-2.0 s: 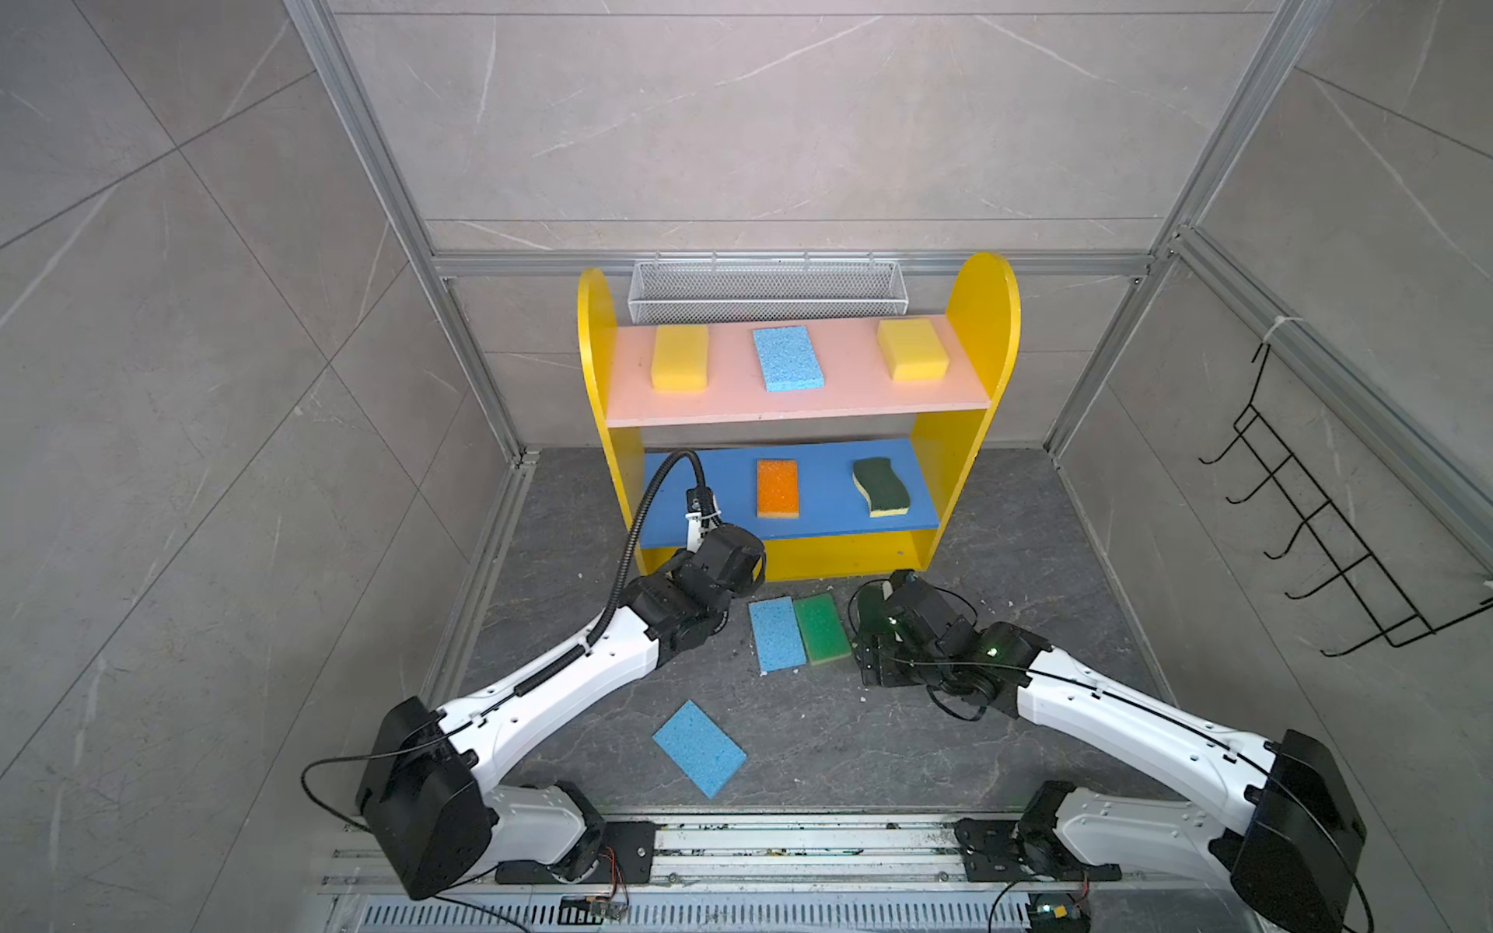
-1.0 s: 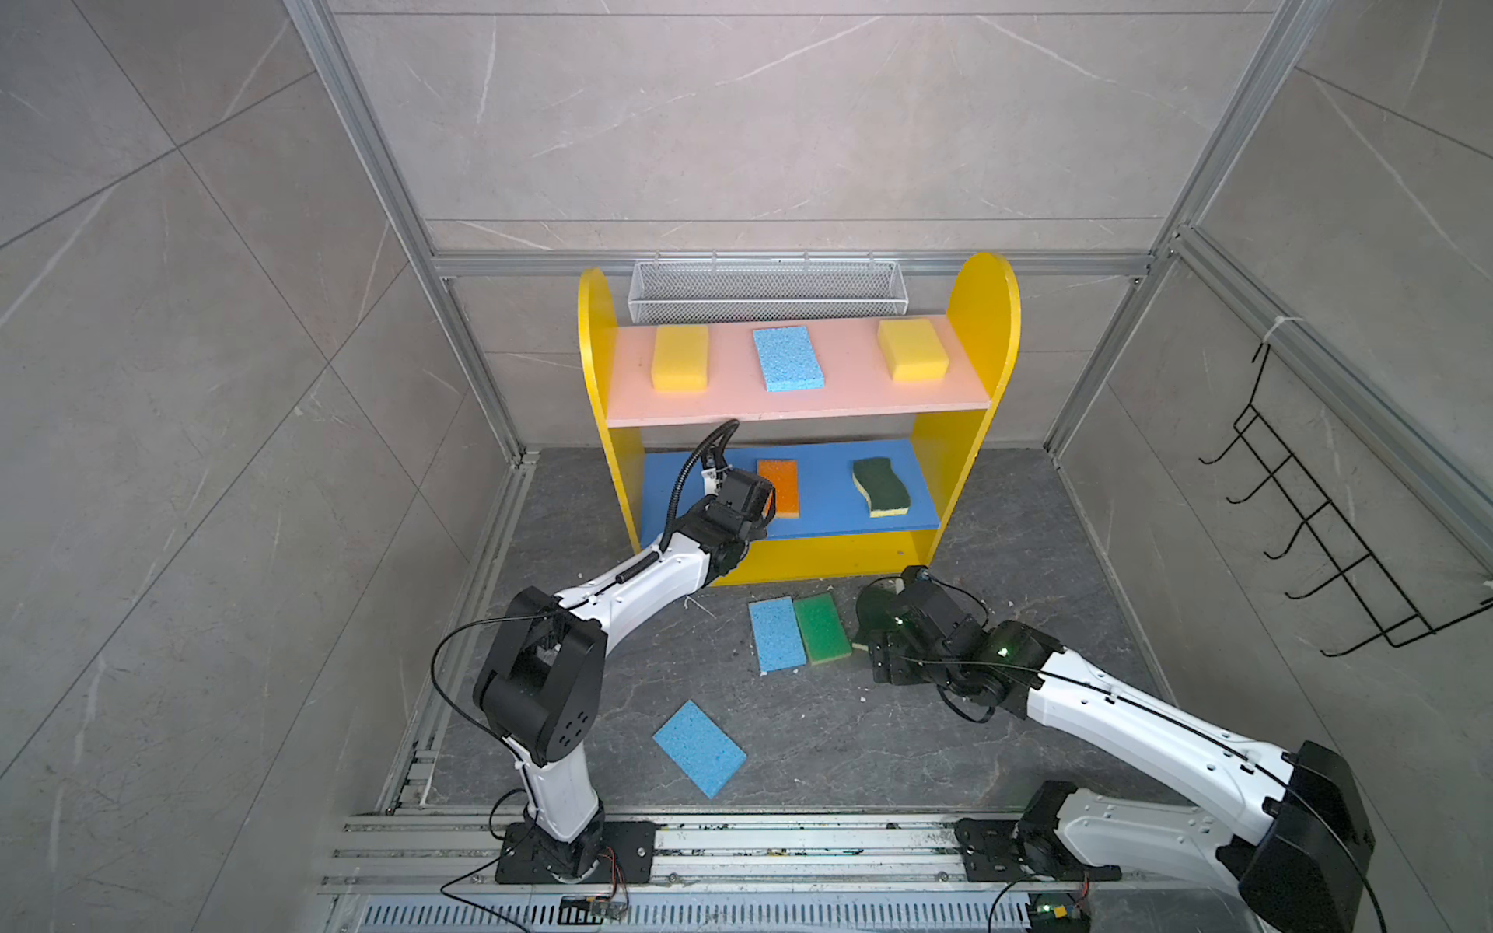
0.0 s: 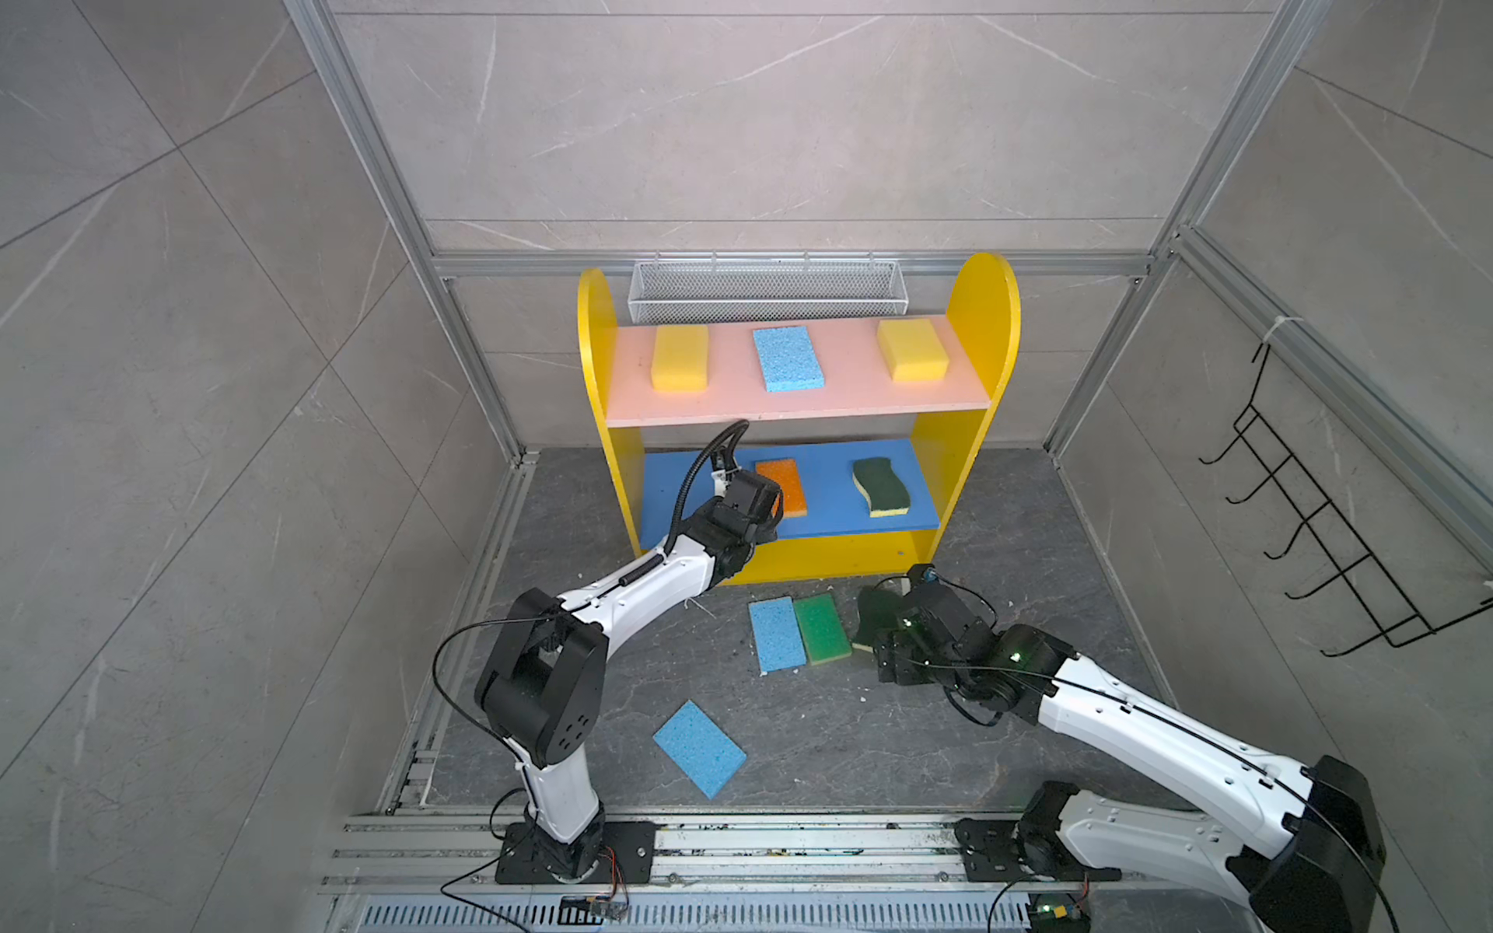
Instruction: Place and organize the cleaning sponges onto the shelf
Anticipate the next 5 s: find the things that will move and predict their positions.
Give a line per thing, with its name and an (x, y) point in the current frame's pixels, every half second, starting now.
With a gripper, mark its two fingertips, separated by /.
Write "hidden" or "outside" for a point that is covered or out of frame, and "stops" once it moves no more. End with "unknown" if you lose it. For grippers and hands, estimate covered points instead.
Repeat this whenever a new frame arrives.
robot's left gripper: (729, 515)/(759, 508) (696, 532)/(734, 525) (662, 585)/(705, 577) (658, 590)/(702, 581) (656, 595)/(700, 586) stops
robot's right gripper: (875, 647)/(926, 642) (850, 657)/(900, 646) (817, 649)/(864, 635) (800, 642)/(846, 625) (809, 632)/(856, 618) (804, 634)/(850, 619) (807, 633)/(853, 619) (809, 643)/(853, 630) (812, 648)/(848, 638) (818, 648)/(841, 642) (835, 665)/(858, 660)

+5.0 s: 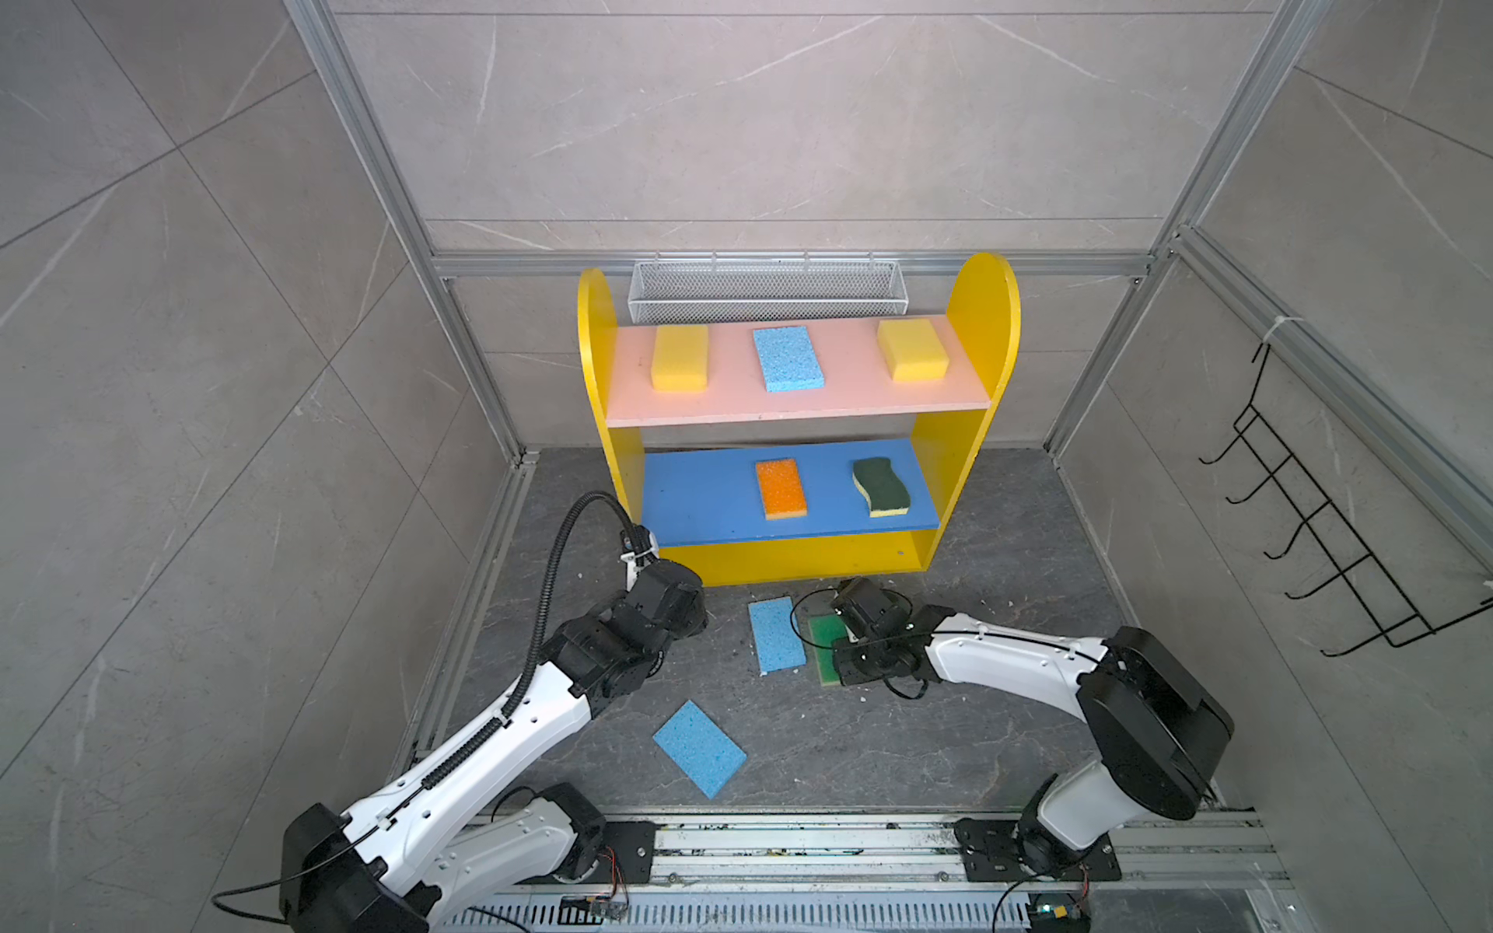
bright green sponge: (833, 648) (841, 662) (844, 667) (842, 666) (839, 661) (832, 648) (805, 620) (735, 557) (693, 513) hidden hidden
robot's left gripper: (650, 599)/(692, 588) (648, 601)/(690, 590) (644, 605)/(688, 592) (637, 610)/(684, 597) (630, 615)/(678, 601) (614, 625)/(663, 609) (589, 647)/(640, 631) (548, 672)/(598, 650) stops
robot's right gripper: (835, 665)/(858, 660) (842, 687)/(880, 678) (834, 692)/(879, 679) (829, 701)/(878, 687) (828, 694)/(877, 682) (826, 684)/(865, 674) (789, 647)/(825, 640) (719, 582)/(754, 577) (676, 542)/(712, 536) (676, 516)/(711, 510) (683, 513)/(718, 508)

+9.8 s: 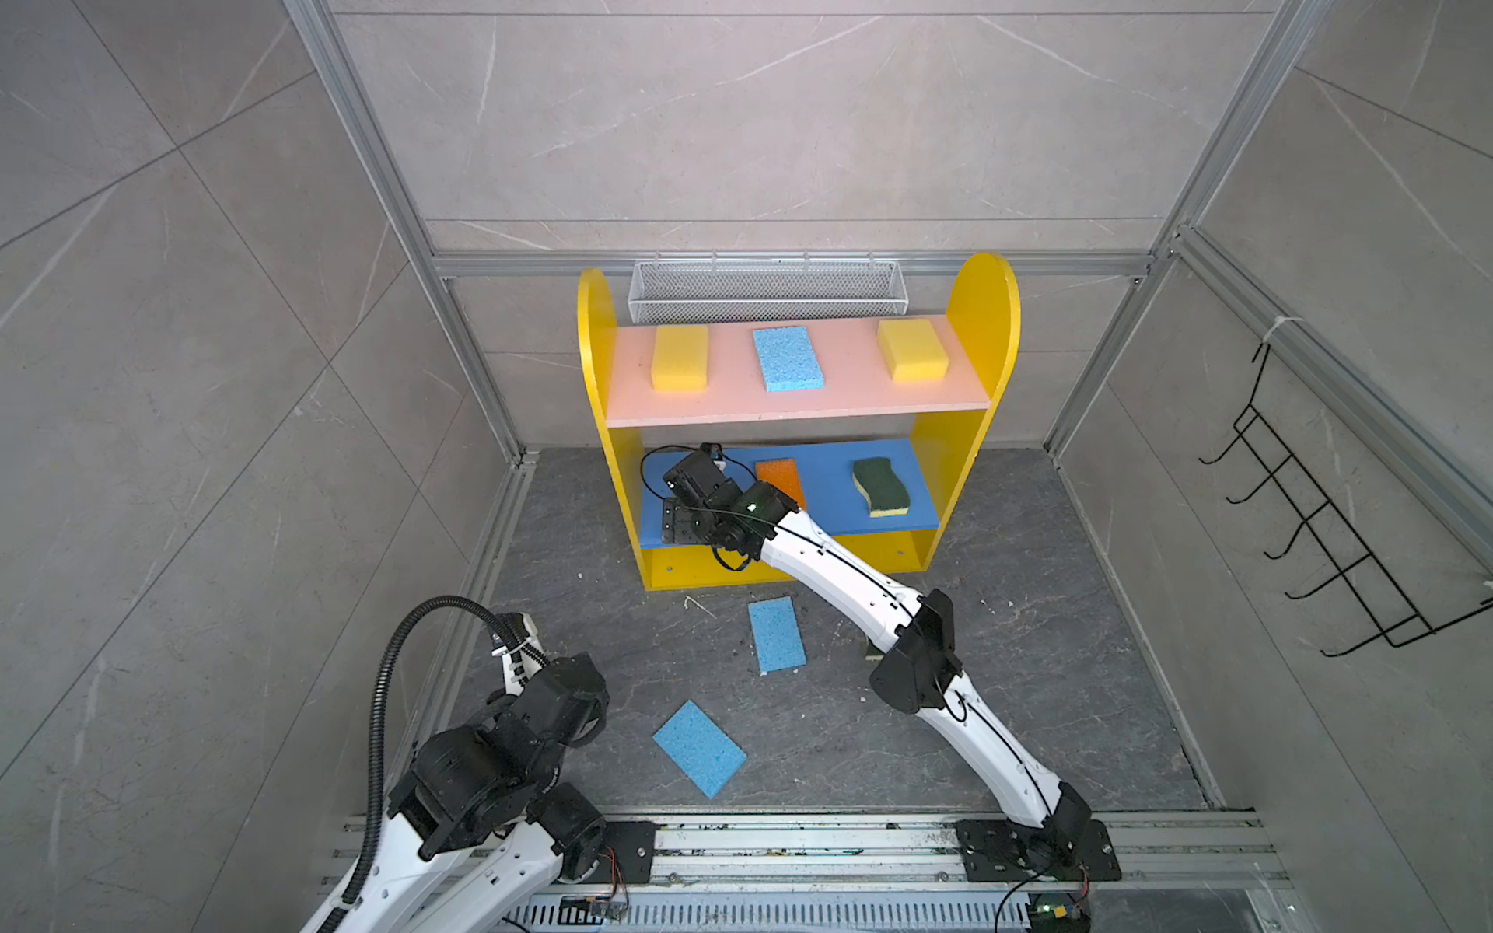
robot's right gripper: (669, 520)/(718, 520) (664, 523)/(713, 523) (671, 525)/(721, 523) (687, 545)/(733, 539) (682, 517)/(720, 513) (696, 539)/(726, 534) (695, 536)/(724, 530) stops

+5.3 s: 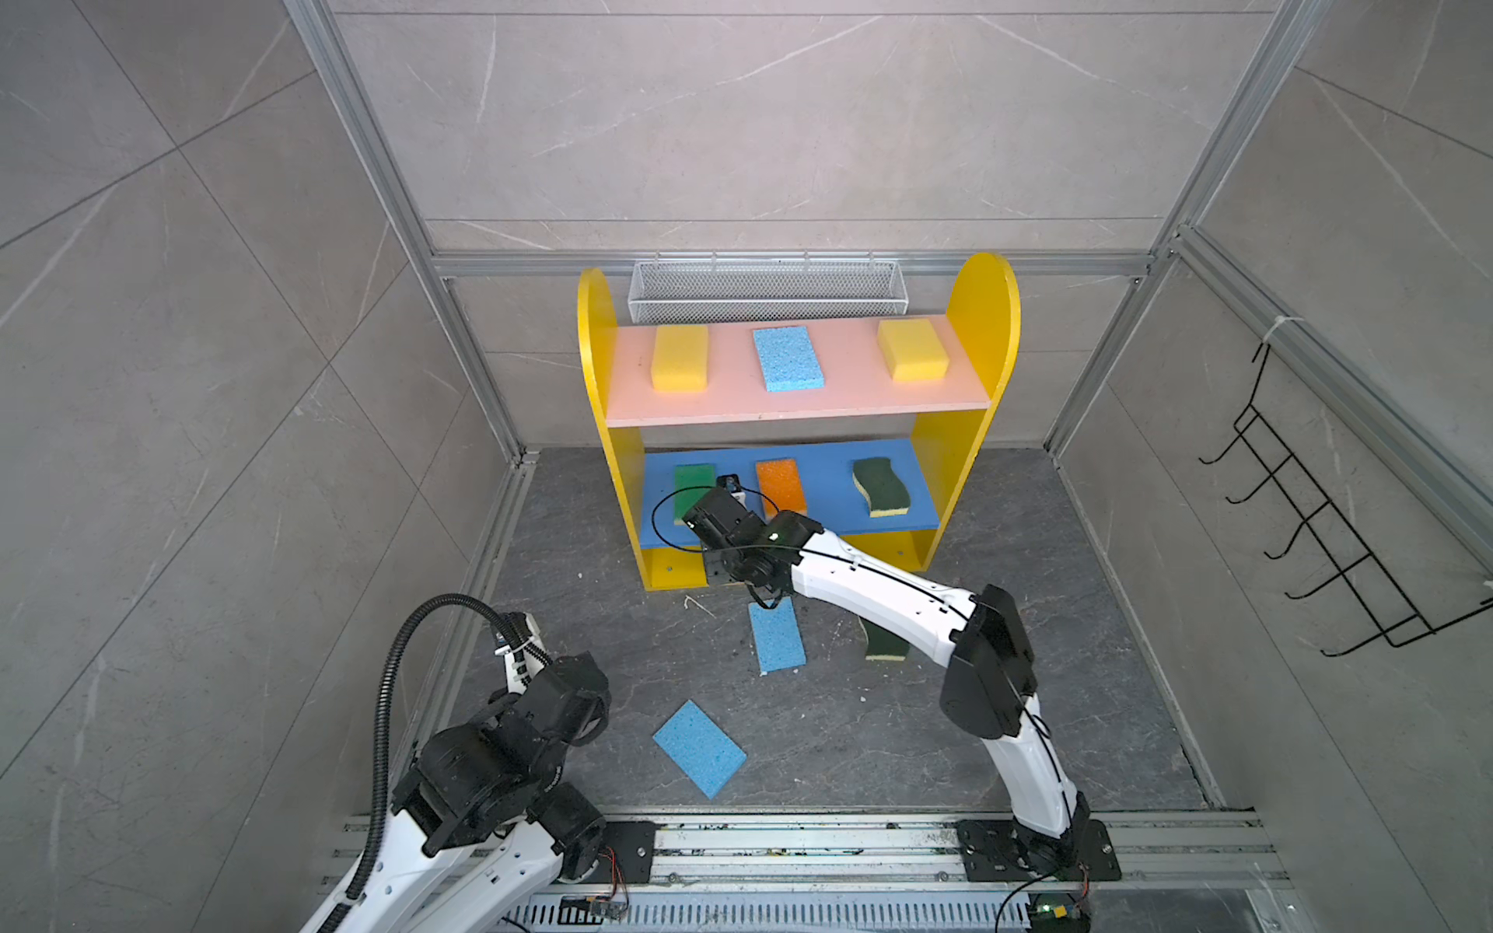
robot's left gripper: (536, 682)/(589, 659) (560, 678)/(615, 659) (594, 668)/(648, 652) (617, 677)/(669, 663) (625, 681)/(676, 667) (624, 679)/(675, 663) (620, 687)/(670, 669) (620, 688)/(669, 669) (614, 691)/(664, 671) stops
robot's right gripper: (713, 555)/(747, 548) (760, 587)/(818, 575) (863, 601)/(923, 605) (887, 641)/(946, 648) (871, 643)/(926, 648) (869, 646)/(921, 650) (864, 643)/(916, 645) (859, 645)/(912, 646) stops

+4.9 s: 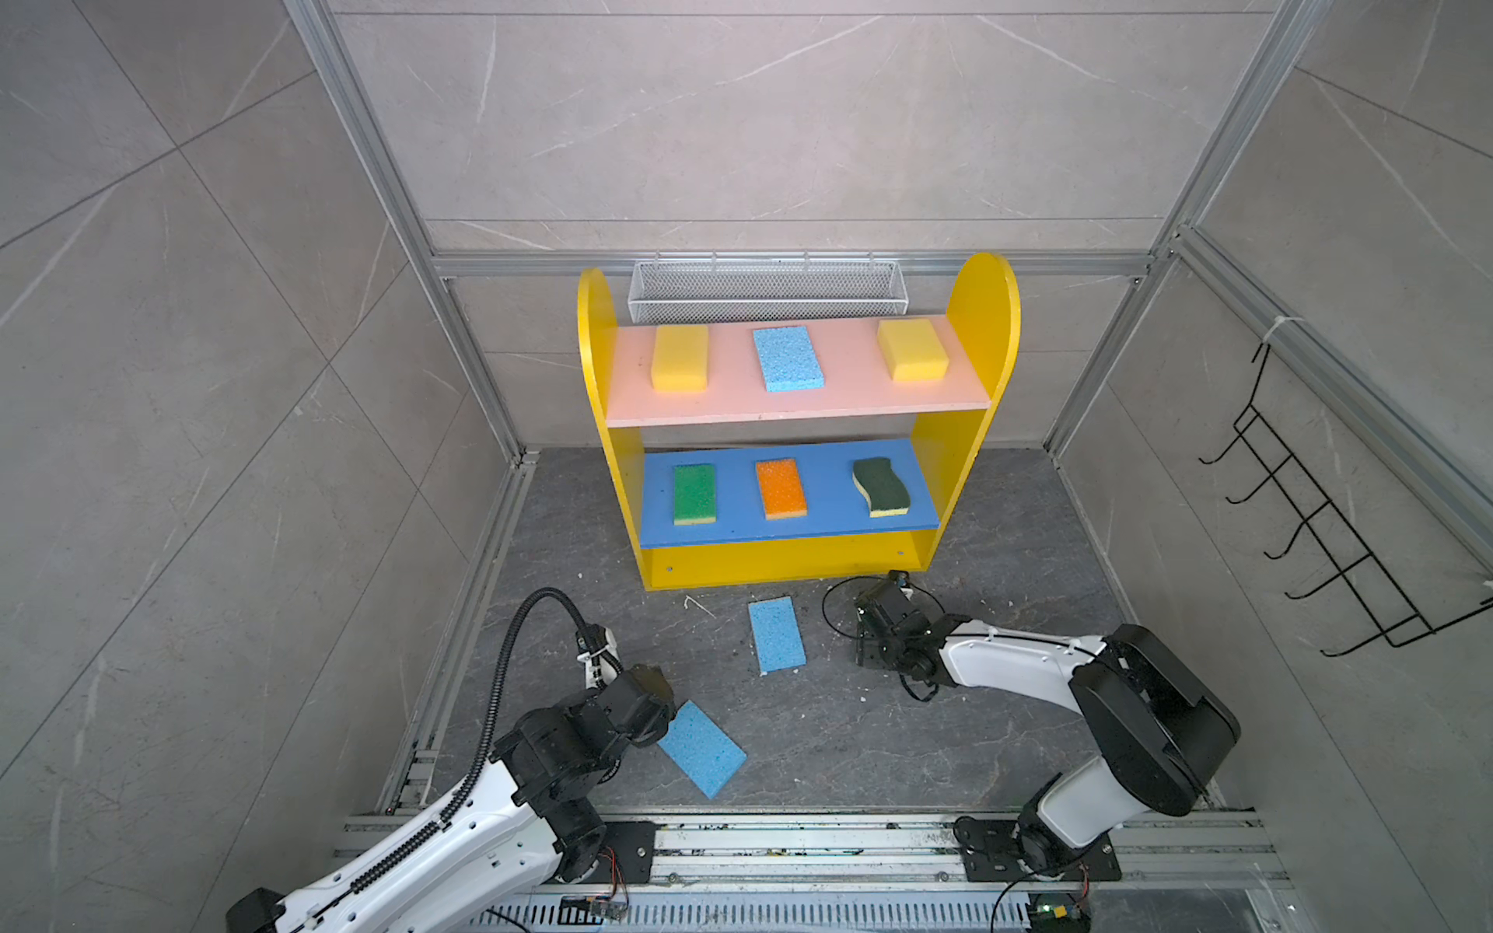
dark green and yellow scouring sponge: (882, 623) (887, 623) (882, 614) (871, 589) (874, 569) (878, 560) (879, 556) stops
robot's right gripper: (863, 642)/(902, 645) (873, 646)/(907, 648) (869, 641)/(904, 641) (851, 611)/(885, 612) (861, 585)/(895, 588) (861, 572)/(894, 576) (863, 564)/(896, 568) (860, 553)/(895, 558) (861, 549)/(902, 555) (868, 564)/(910, 570) (874, 590)/(895, 595)

